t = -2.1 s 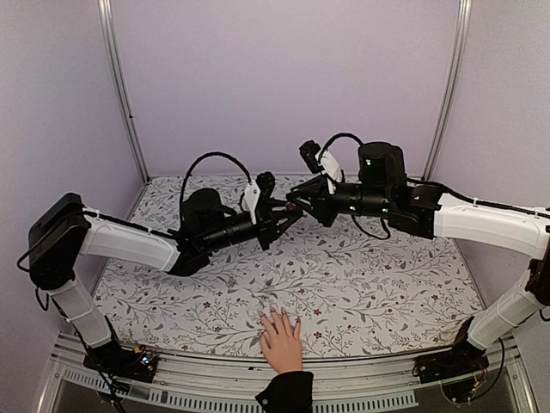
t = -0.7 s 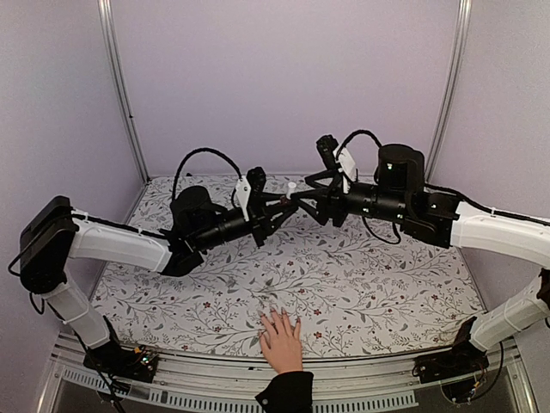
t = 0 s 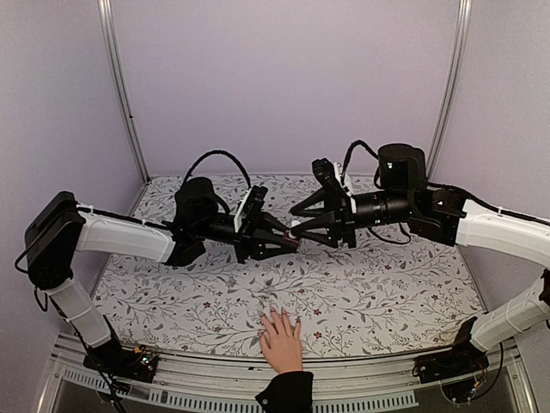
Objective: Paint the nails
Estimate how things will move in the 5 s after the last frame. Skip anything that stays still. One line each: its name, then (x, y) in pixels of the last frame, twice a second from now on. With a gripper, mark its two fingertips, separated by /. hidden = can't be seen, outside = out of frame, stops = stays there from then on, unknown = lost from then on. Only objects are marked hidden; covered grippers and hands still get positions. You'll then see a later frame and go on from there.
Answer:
red nail polish bottle: (291, 238) (292, 240) (294, 226) (296, 212) (299, 208) (298, 211) (294, 227) (295, 240) (294, 233) (294, 217) (296, 204)
white nail polish brush cap: (295, 227) (295, 225) (296, 210) (299, 198) (302, 195) (302, 199) (299, 214) (297, 226) (297, 220) (297, 204) (300, 190)
robot's left gripper: (298, 239)/(295, 246) (299, 238)/(296, 245) (300, 223)/(300, 229) (301, 209)/(304, 215) (305, 205)/(310, 209) (302, 209)/(307, 214) (300, 225)/(301, 231) (300, 239)/(299, 246) (300, 233)/(299, 240) (298, 214)/(300, 220) (302, 200)/(307, 205)
robot's right gripper: (292, 231)/(293, 212) (288, 230)/(288, 226) (289, 216)/(290, 211) (291, 200)/(294, 197) (297, 196)/(301, 193) (289, 206)/(301, 194) (293, 218)/(301, 199) (293, 234)/(294, 222) (292, 228)/(293, 223) (291, 208)/(293, 204) (296, 192)/(299, 190)

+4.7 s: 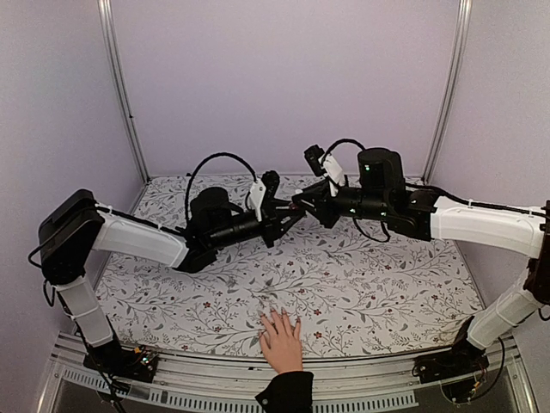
red nail polish bottle: (295, 208) (298, 202) (295, 207) (290, 221) (289, 234) (290, 234) (289, 209) (288, 200) (285, 200) (285, 227) (286, 229)
white nail polish brush cap: (298, 194) (302, 189) (300, 194) (294, 209) (292, 221) (291, 220) (290, 196) (291, 187) (288, 188) (287, 217) (288, 217)
robot's left gripper: (300, 207)/(304, 212) (301, 200)/(306, 204) (305, 205)/(309, 210) (297, 219)/(298, 226) (296, 236)/(294, 243) (296, 234)/(294, 241) (295, 209)/(296, 215) (291, 199)/(296, 203) (289, 197)/(294, 201) (291, 221)/(291, 227) (291, 234)/(288, 241)
robot's right gripper: (293, 200)/(296, 197) (296, 192)/(299, 190) (283, 203)/(296, 189) (291, 215)/(297, 195) (291, 233)/(290, 220) (291, 225)/(290, 221) (289, 201)/(291, 197) (288, 190)/(291, 188) (286, 189)/(292, 185) (284, 208)/(291, 194) (283, 223)/(283, 218)

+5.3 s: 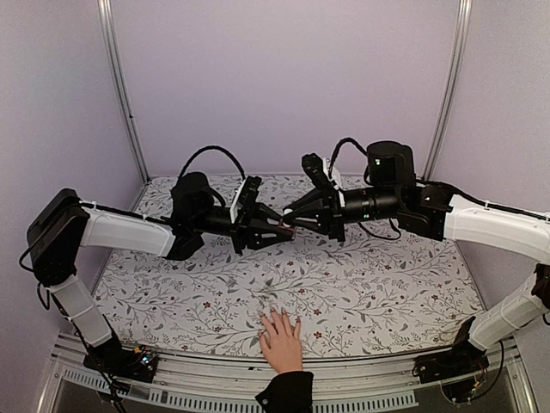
red nail polish bottle: (287, 230) (287, 206) (291, 197) (294, 204) (293, 230) (293, 229) (293, 218) (294, 207) (299, 199) stops
white nail polish brush cap: (288, 216) (289, 193) (294, 184) (298, 191) (296, 222) (295, 220) (294, 207) (295, 194) (302, 186) stops
robot's left gripper: (293, 228)/(291, 234) (293, 202)/(295, 208) (296, 193)/(301, 198) (300, 202)/(303, 208) (301, 231)/(299, 238) (299, 239)/(296, 246) (300, 228)/(299, 235) (298, 204)/(301, 210) (301, 196)/(306, 202) (300, 199)/(304, 205) (302, 203)/(306, 208)
robot's right gripper: (284, 218)/(285, 214) (285, 194)/(287, 190) (292, 184)/(295, 182) (289, 197)/(303, 185) (293, 214)/(297, 198) (291, 228)/(291, 224) (291, 219)/(291, 214) (289, 195)/(291, 191) (294, 189)/(300, 183) (302, 192)/(310, 181) (298, 197)/(304, 190)

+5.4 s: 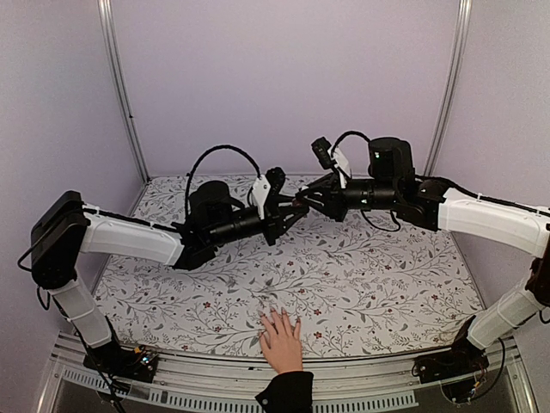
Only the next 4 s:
red nail polish bottle: (300, 204) (310, 198) (315, 215) (319, 237) (320, 240) stops
white nail polish brush cap: (304, 191) (315, 185) (319, 204) (321, 228) (323, 231) stops
robot's left gripper: (302, 202)/(306, 208) (275, 183)/(296, 208) (249, 183)/(271, 204) (247, 183)/(269, 204) (246, 183)/(269, 203) (246, 183)/(269, 203) (242, 184)/(264, 201) (219, 170)/(241, 171) (191, 198)/(216, 194)
robot's right gripper: (298, 196)/(301, 192) (311, 187)/(314, 184) (314, 209)/(317, 207) (318, 228)/(321, 226) (320, 230)/(323, 228) (318, 233)/(325, 229) (314, 236)/(332, 226) (329, 198)/(352, 188) (367, 195)/(390, 191)

